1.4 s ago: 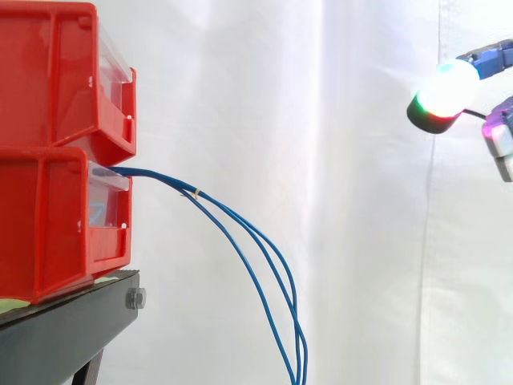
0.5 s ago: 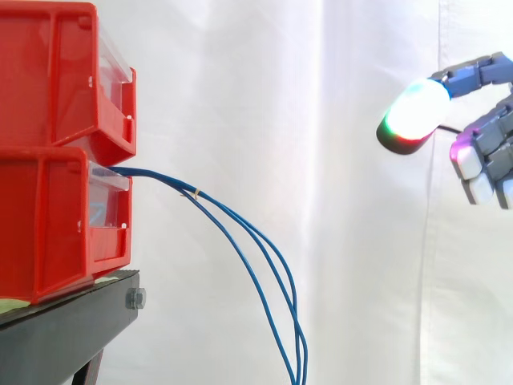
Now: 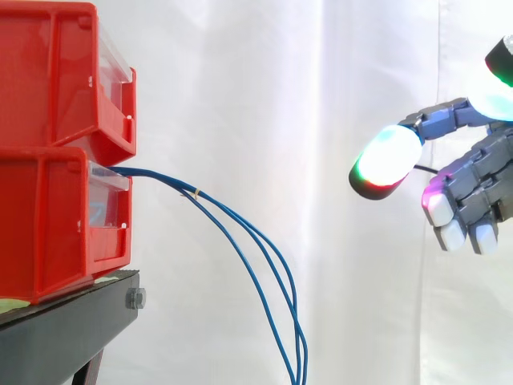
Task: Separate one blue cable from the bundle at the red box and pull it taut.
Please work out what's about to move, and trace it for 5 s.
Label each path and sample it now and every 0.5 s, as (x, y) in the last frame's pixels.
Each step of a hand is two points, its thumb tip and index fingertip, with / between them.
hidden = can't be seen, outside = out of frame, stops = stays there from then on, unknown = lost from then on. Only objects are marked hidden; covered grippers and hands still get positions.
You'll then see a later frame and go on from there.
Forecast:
blue cable with yellow tie: (252, 233) (252, 233) (252, 233) (252, 233) (252, 233) (259, 226) (285, 204) (317, 175) (319, 164) (305, 170) (306, 168)
blue cable: (234, 243) (234, 243) (234, 243) (234, 243) (234, 243) (244, 236) (276, 210) (313, 175) (315, 162) (300, 166) (300, 163)
blue cable: (256, 231) (256, 231) (256, 231) (256, 231) (256, 231) (266, 223) (295, 198) (323, 164) (324, 155) (310, 167) (311, 168)
five-fingered robot hand: (487, 98)/(374, 167) (429, 129)/(323, 203) (370, 160)/(273, 238) (329, 182)/(232, 262) (300, 199)/(196, 278) (277, 186)/(171, 261) (269, 143)/(177, 206) (265, 114)/(205, 164) (260, 105)/(227, 153) (269, 128)/(237, 161) (265, 124)/(239, 162)

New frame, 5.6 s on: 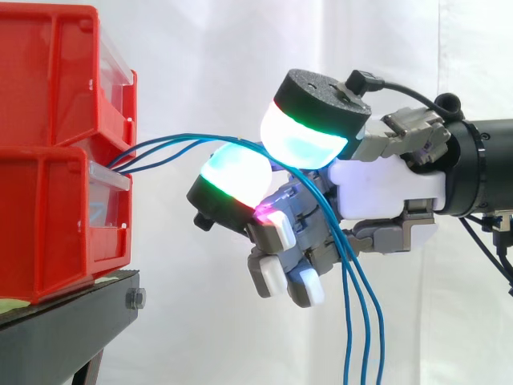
blue cable with yellow tie: (298, 175) (311, 167) (297, 164) (303, 164) (309, 166) (303, 167) (313, 167) (307, 168) (306, 168) (311, 171) (314, 172)
blue cable: (293, 172) (305, 160) (292, 161) (284, 195) (284, 205) (273, 213) (287, 206) (275, 214) (272, 216) (280, 215) (282, 215)
blue cable: (303, 176) (316, 164) (301, 167) (308, 166) (316, 163) (308, 170) (319, 163) (312, 170) (311, 169) (318, 166) (320, 168)
five-fingered robot hand: (285, 146)/(236, 164) (281, 124)/(240, 159) (282, 135)/(244, 159) (305, 149)/(244, 159) (277, 119)/(244, 160) (284, 134)/(248, 162) (270, 107)/(249, 160) (279, 131)/(252, 162) (292, 139)/(252, 162) (271, 128)/(255, 164) (274, 128)/(256, 164)

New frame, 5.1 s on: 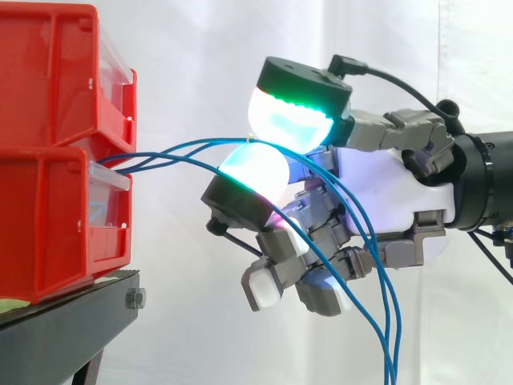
blue cable with yellow tie: (314, 172) (311, 177) (304, 167) (306, 167) (307, 165) (309, 164) (315, 165) (316, 165) (315, 169) stops
blue cable: (320, 169) (319, 178) (324, 176) (325, 175) (324, 175) (323, 176) (321, 181) stops
five-fingered robot hand: (276, 128)/(256, 164) (293, 144)/(263, 173) (303, 144)/(269, 167) (304, 142)/(269, 166) (299, 140)/(268, 164) (295, 138)/(265, 164) (289, 136)/(262, 165) (286, 135)/(261, 166) (281, 138)/(259, 169) (281, 136)/(261, 170) (282, 135)/(263, 171)

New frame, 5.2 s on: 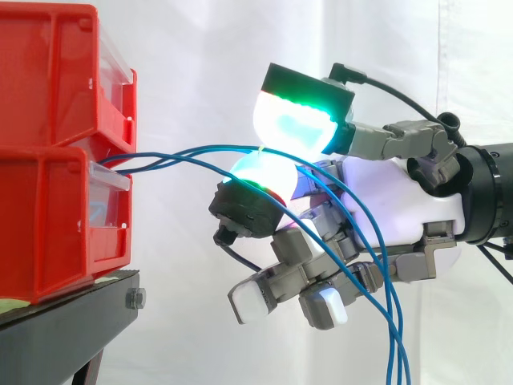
blue cable with yellow tie: (317, 170) (311, 179) (293, 201) (277, 219) stops
blue cable: (293, 217) (285, 219) (285, 216) (285, 214) (297, 214) (299, 215) (301, 214) (304, 214) (308, 213) (308, 212) (310, 205)
blue cable: (321, 184) (317, 182) (305, 195) (293, 209) (294, 211) (299, 206) (301, 207) (303, 211) (304, 212) (303, 207) (310, 191)
five-fingered robot hand: (282, 135)/(264, 172) (279, 123)/(263, 175) (279, 150)/(265, 197) (276, 175)/(267, 219) (274, 182)/(268, 220) (278, 177)/(267, 215) (279, 178)/(268, 216) (280, 180)/(270, 219) (282, 182)/(271, 220) (283, 177)/(269, 214) (292, 163)/(274, 198)

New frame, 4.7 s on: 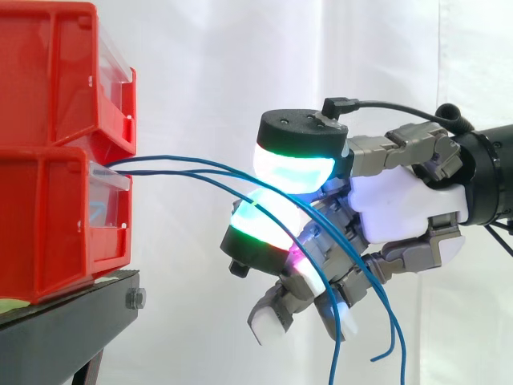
blue cable: (308, 211) (311, 201) (312, 204) (312, 200) (316, 199) (320, 192) (331, 175) (333, 172) (318, 191) (312, 201) (312, 185)
blue cable: (303, 205) (314, 182) (314, 186) (313, 183) (315, 183) (316, 174) (315, 164) (314, 162) (331, 155) (343, 152) (349, 152)
five-fingered robot hand: (283, 173)/(267, 211) (298, 156)/(279, 190) (306, 163)/(278, 194) (287, 149)/(276, 190) (289, 154)/(277, 190) (290, 146)/(276, 183) (291, 139)/(274, 176) (291, 138)/(274, 174) (299, 124)/(283, 158) (305, 117)/(289, 151) (306, 118)/(290, 152)

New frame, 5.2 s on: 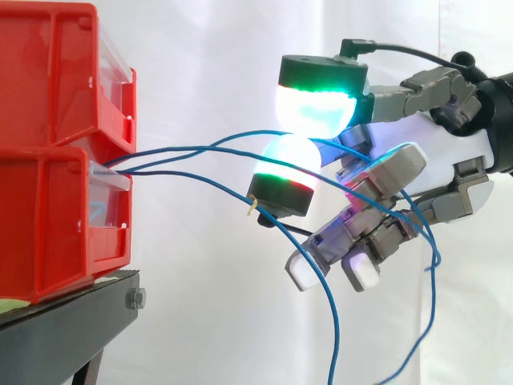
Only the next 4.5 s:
blue cable: (311, 173) (309, 171) (307, 149) (300, 143) (292, 139) (293, 136) (291, 142) (287, 170) (292, 161) (300, 148)
blue cable: (353, 152) (351, 153) (348, 152) (339, 159) (335, 159) (333, 164) (329, 170) (322, 184) (332, 161) (341, 146)
five-fingered robot hand: (306, 118)/(290, 152) (305, 120)/(289, 154) (303, 118)/(287, 152) (304, 124)/(288, 158) (302, 125)/(285, 157) (301, 122)/(283, 154) (310, 127)/(279, 158) (331, 159)/(279, 175) (309, 120)/(276, 151) (295, 87)/(273, 132)

